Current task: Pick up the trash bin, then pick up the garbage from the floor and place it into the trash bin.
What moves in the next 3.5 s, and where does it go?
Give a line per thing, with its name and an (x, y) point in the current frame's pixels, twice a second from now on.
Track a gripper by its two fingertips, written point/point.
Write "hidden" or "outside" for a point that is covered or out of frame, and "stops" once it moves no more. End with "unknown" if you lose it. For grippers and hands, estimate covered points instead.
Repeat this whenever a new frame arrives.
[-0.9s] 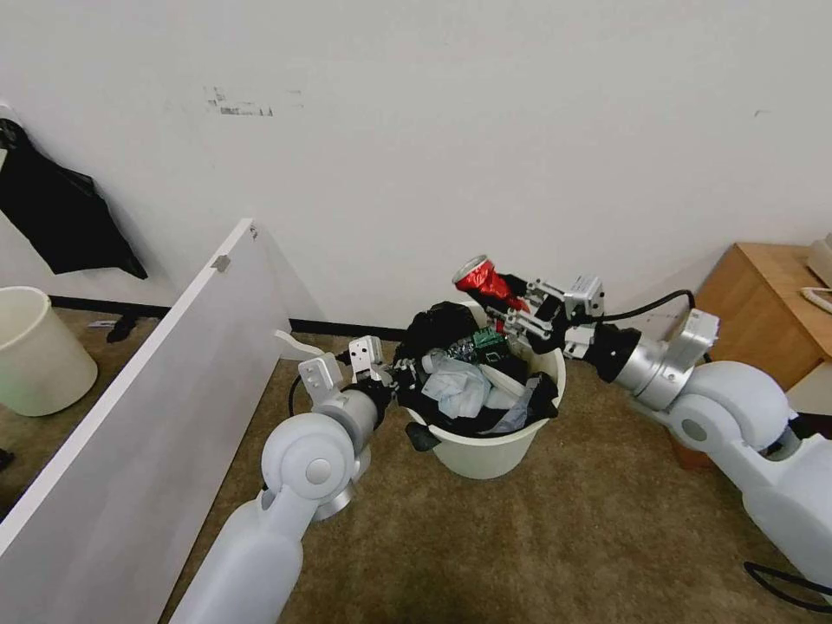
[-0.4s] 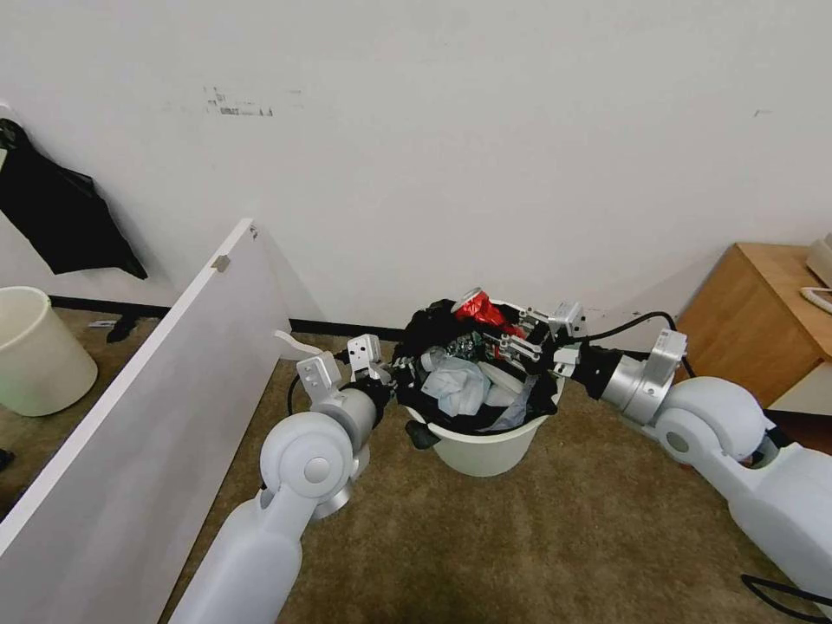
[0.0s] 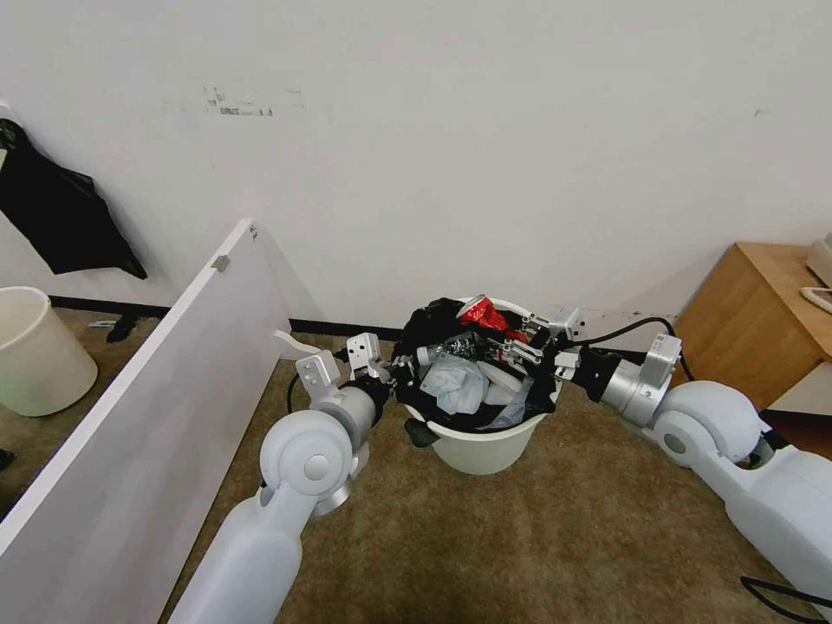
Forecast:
crushed red can: (490, 321) (473, 324) (443, 372) (452, 384) (443, 385) (408, 373) (374, 360) (359, 355)
white trash bin with black liner: (478, 384) (476, 382) (473, 380) (468, 376) (454, 370) (419, 354) (386, 336) (372, 328)
robot's left gripper: (410, 355)/(413, 354) (408, 354)/(410, 353) (405, 352)/(408, 352) (398, 349)/(400, 348) (385, 348)/(387, 347) (344, 335)/(347, 334) (309, 318)/(311, 317) (296, 310)/(298, 309)
robot's right gripper: (490, 313)/(478, 326) (500, 306)/(472, 335) (507, 296)/(470, 335) (514, 269)/(473, 313) (529, 242)/(484, 283) (623, 193)/(559, 216) (683, 249)/(611, 262) (727, 258)/(644, 270)

